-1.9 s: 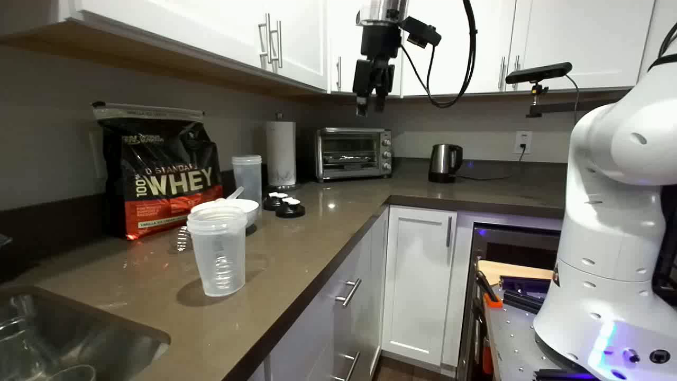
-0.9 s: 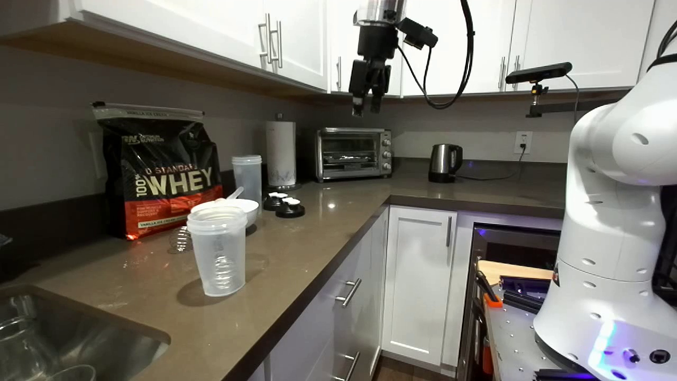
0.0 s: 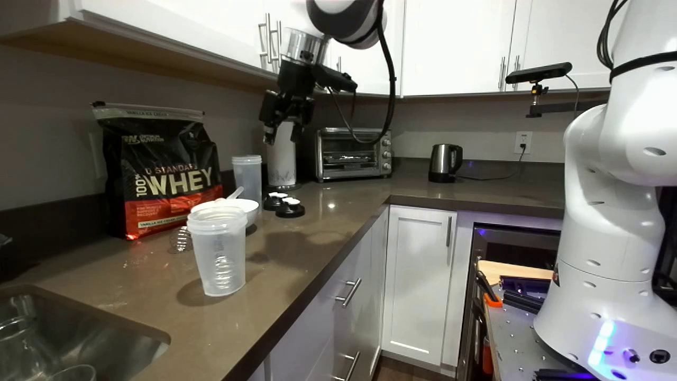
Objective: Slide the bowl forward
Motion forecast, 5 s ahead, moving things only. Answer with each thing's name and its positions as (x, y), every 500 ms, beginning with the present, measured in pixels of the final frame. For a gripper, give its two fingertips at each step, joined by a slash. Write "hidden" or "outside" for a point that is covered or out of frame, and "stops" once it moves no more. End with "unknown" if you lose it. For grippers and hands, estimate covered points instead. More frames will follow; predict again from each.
gripper: (294, 142)/(270, 145) (267, 153)/(240, 156) (258, 171)/(230, 174) (255, 176)/(227, 180) (255, 176)/(227, 180) (249, 188)/(221, 194) (245, 195)/(217, 202) (250, 196)/(223, 203) (256, 199)/(229, 207) (258, 200)/(232, 208) (260, 202)/(234, 210)

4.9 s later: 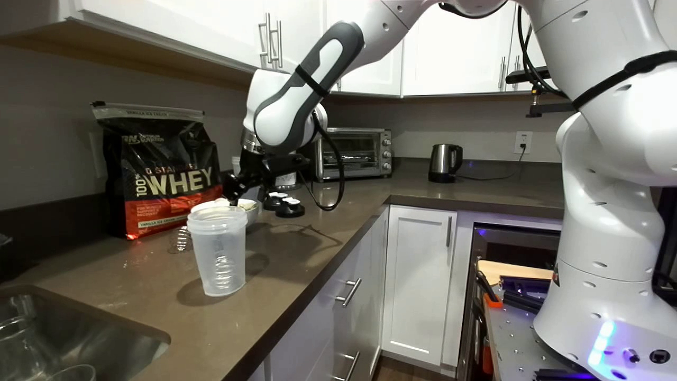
white bowl of powder with scoop: (225, 216) (225, 216) (225, 216) (225, 216) (226, 216) (227, 216) (228, 217) (233, 218) (238, 220) (244, 221) (251, 222)
gripper: (259, 202)/(234, 210) (261, 203)/(236, 212) (263, 207)/(238, 217) (264, 205)/(240, 216) (266, 205)/(242, 216) (267, 205)/(243, 216) (269, 205)/(245, 217) (274, 206)/(250, 218) (280, 208)/(257, 219) (289, 209)/(266, 221) (297, 211)/(274, 223)

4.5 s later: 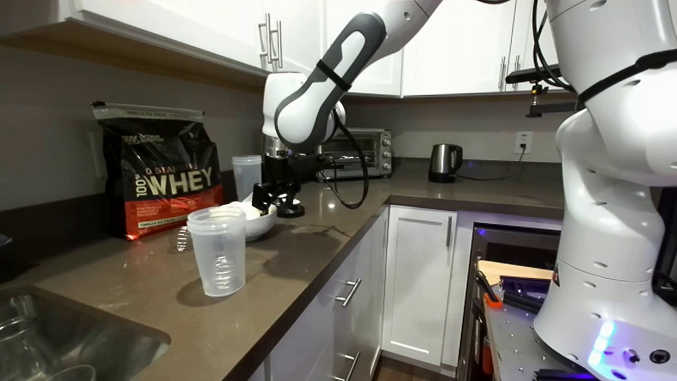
white bowl of powder with scoop: (243, 221) (250, 222) (257, 223) (263, 224) (268, 225) (273, 225) stops
gripper: (288, 209)/(265, 221) (296, 211)/(274, 223) (304, 213)/(282, 225) (310, 214)/(288, 226) (317, 216)/(295, 228) (322, 217)/(300, 228) (323, 217)/(301, 228) (323, 212)/(302, 224) (325, 203)/(304, 215) (324, 201)/(303, 212) (325, 194)/(303, 203)

